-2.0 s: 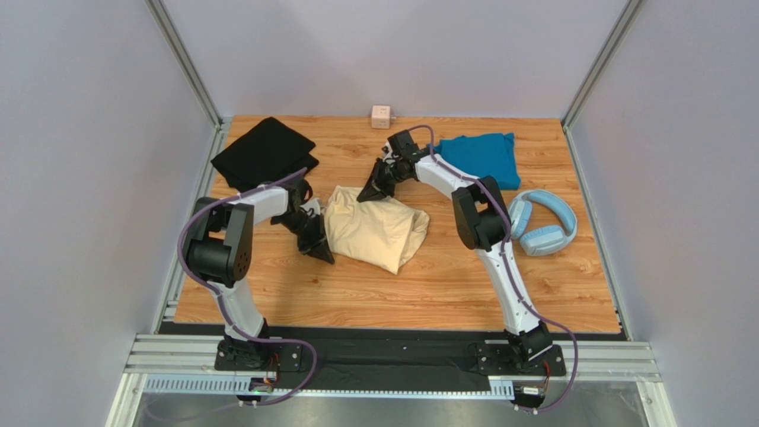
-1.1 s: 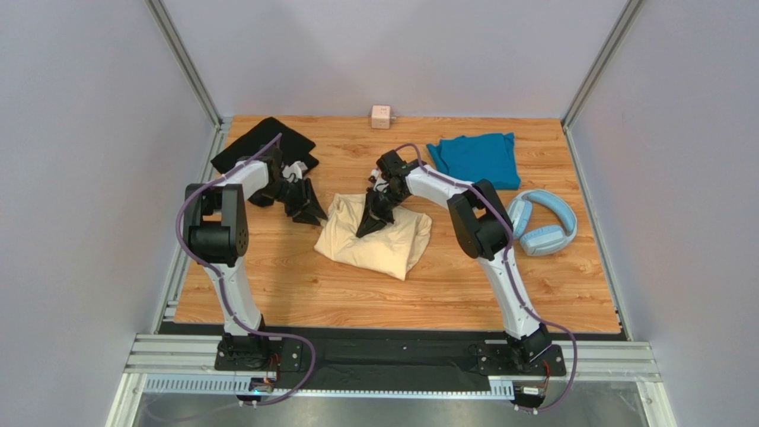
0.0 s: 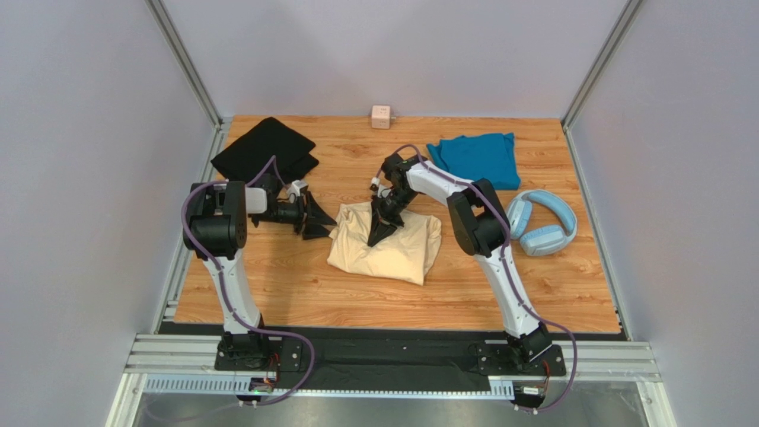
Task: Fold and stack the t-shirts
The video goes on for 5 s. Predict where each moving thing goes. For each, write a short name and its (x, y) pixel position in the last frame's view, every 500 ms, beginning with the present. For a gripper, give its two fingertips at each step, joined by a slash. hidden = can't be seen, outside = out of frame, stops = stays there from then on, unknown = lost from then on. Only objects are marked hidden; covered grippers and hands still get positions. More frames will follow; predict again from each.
cream t-shirt: (385, 243) (385, 243) (385, 243) (389, 242) (392, 240) (399, 216) (401, 171) (414, 124) (458, 146) (471, 172) (465, 174)
robot's left gripper: (332, 234)/(337, 224) (335, 235)/(339, 225) (346, 243)/(351, 234) (359, 244)/(366, 235) (366, 242)/(366, 242) (374, 235)/(374, 235) (387, 156)/(387, 156) (406, 114)/(406, 114) (453, 118)/(453, 118) (469, 183)/(469, 183) (445, 180)/(445, 180)
robot's right gripper: (371, 246)/(372, 246) (370, 244)/(370, 244) (369, 245)/(369, 245) (368, 245)/(368, 245) (371, 244)/(372, 244) (398, 202)/(401, 204) (437, 204)/(440, 206) (462, 233)/(465, 234) (460, 269)/(463, 270) (457, 271)/(460, 273) (457, 274)/(459, 275)

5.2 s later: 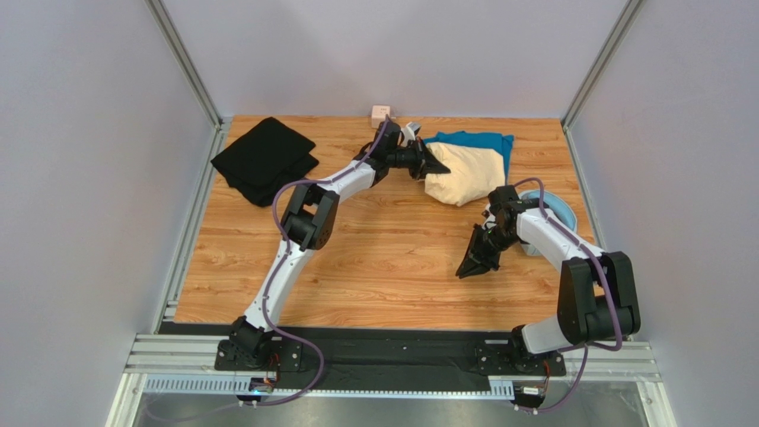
cream t-shirt: (464, 172) (466, 134) (462, 172) (459, 173) (459, 173) (459, 173) (459, 173) (459, 173) (459, 173) (454, 173) (440, 176)
blue t-shirt: (471, 160) (468, 160) (468, 160) (468, 160) (468, 160) (468, 160) (468, 160) (468, 160) (468, 160) (465, 161) (454, 165)
robot's left gripper: (449, 171)/(449, 171) (456, 119)/(456, 119) (444, 177)/(444, 177) (419, 184)/(426, 172) (378, 200)/(386, 190) (371, 220)/(378, 212) (370, 223)/(376, 215) (368, 229)/(374, 222) stops
robot's right gripper: (457, 274)/(459, 276) (456, 276)/(458, 277) (456, 276)/(458, 277) (452, 234)/(456, 236) (482, 172)/(487, 175) (488, 138)/(495, 146) (497, 159)/(503, 167) (495, 157)/(501, 166) (488, 166)/(495, 175) (478, 165)/(484, 175) (465, 169)/(469, 181)

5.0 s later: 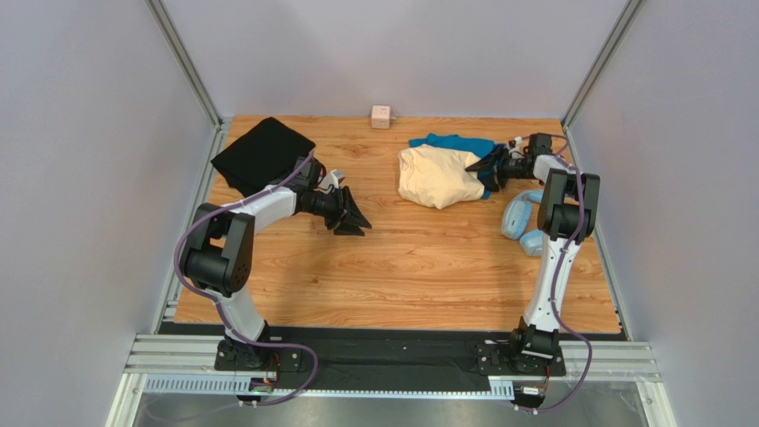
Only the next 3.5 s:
cream t-shirt: (440, 176) (437, 175) (427, 171) (434, 149) (440, 165) stops
robot's left gripper: (365, 233)/(371, 227) (365, 233)/(371, 227) (364, 237)/(370, 231) (364, 238)/(370, 232) (364, 240)/(370, 234) (362, 245)/(369, 237) (355, 244)/(364, 237) (339, 235)/(351, 228)
robot's right gripper: (466, 170)/(469, 182) (456, 163)/(459, 177) (440, 169)/(440, 169) (448, 118)/(448, 118) (460, 150)/(460, 150) (463, 151)/(468, 161) (494, 134)/(503, 145) (426, 195)/(437, 203)

